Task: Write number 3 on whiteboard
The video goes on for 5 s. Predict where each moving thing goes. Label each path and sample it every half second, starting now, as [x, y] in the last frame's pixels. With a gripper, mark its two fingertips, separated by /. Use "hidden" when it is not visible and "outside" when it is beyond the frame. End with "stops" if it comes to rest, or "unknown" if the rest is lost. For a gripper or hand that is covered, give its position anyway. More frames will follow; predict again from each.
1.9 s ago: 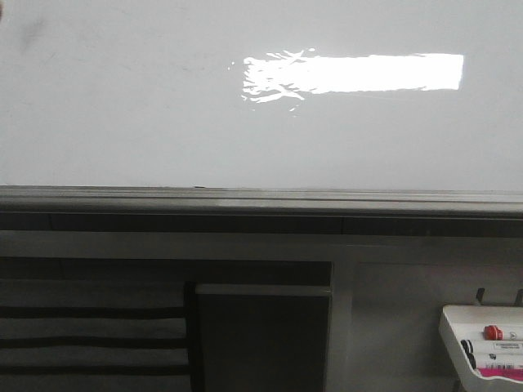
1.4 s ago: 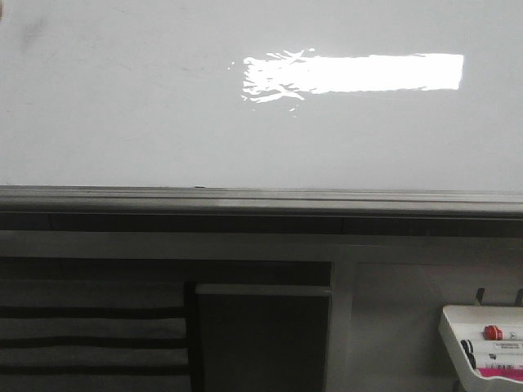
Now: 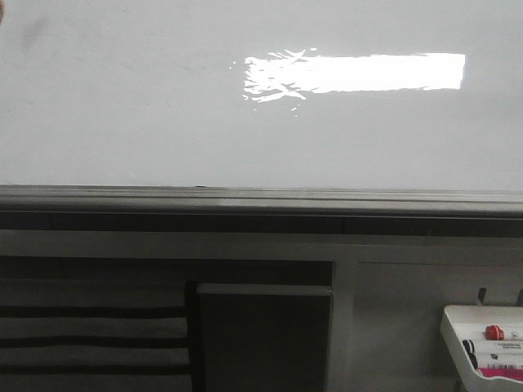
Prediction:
black marker with taped red magnet: [0, 8] [0, 8] [0, 8] [0, 8] [0, 8] [1, 8] [1, 7] hidden hidden [168, 7] [168, 6]
right gripper: outside outside outside outside outside outside outside outside outside [343, 8]/[364, 7] [321, 7]/[341, 8]

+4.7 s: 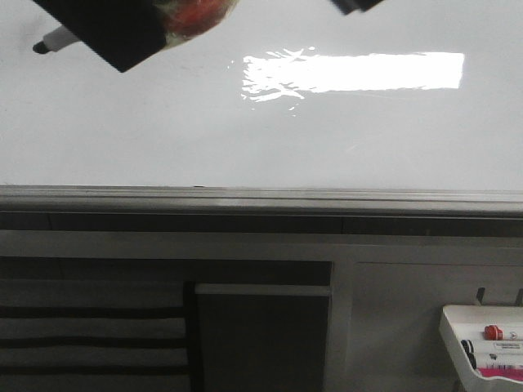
black marker with taped red magnet: [168, 7] [168, 6] [169, 6] [170, 6] [269, 5] [367, 5] [466, 4] [368, 10] [316, 33] [313, 74] [299, 91]
right gripper: [343, 8]/[364, 7] [306, 5]/[326, 8] [270, 3]/[287, 9] [233, 0]/[249, 10] [325, 0]/[341, 9] [417, 0]/[432, 9] [508, 0]/[521, 8] [392, 5]/[410, 16] [324, 33]/[346, 41] [323, 76]/[345, 80] [312, 94]/[335, 98]

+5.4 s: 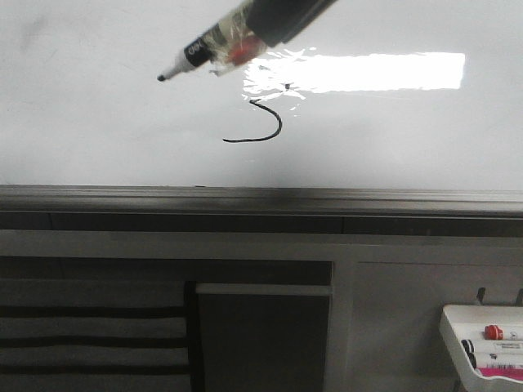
black marker with taped red magnet: [239, 29] [216, 16] [194, 3] [163, 1] [131, 2] [133, 2] [135, 3] [112, 1] [22, 7] [24, 35] [25, 31]
left gripper: outside outside outside outside [110, 49]/[106, 0] [110, 29]/[114, 0] [110, 31]/[114, 0] [94, 23]/[98, 0] [15, 21]/[18, 5] [25, 73]/[23, 26] [31, 68]/[32, 23]
right gripper: [261, 33]/[284, 38] [241, 18]/[263, 21] [221, 3]/[241, 4] [194, 0]/[212, 2] [165, 0]/[181, 2] [167, 0]/[184, 5] [168, 0]/[185, 7] outside outside outside outside

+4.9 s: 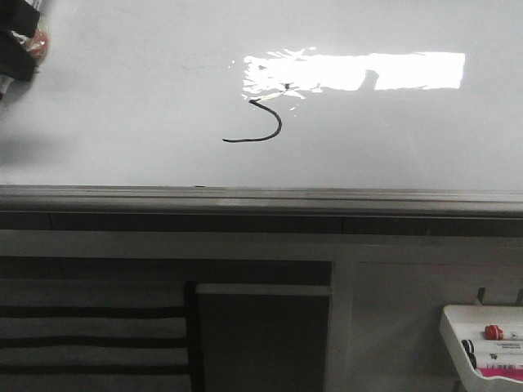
left gripper: [30, 70]/[34, 25] [32, 60]/[23, 11] [34, 51]/[15, 0] outside outside outside outside outside outside outside outside

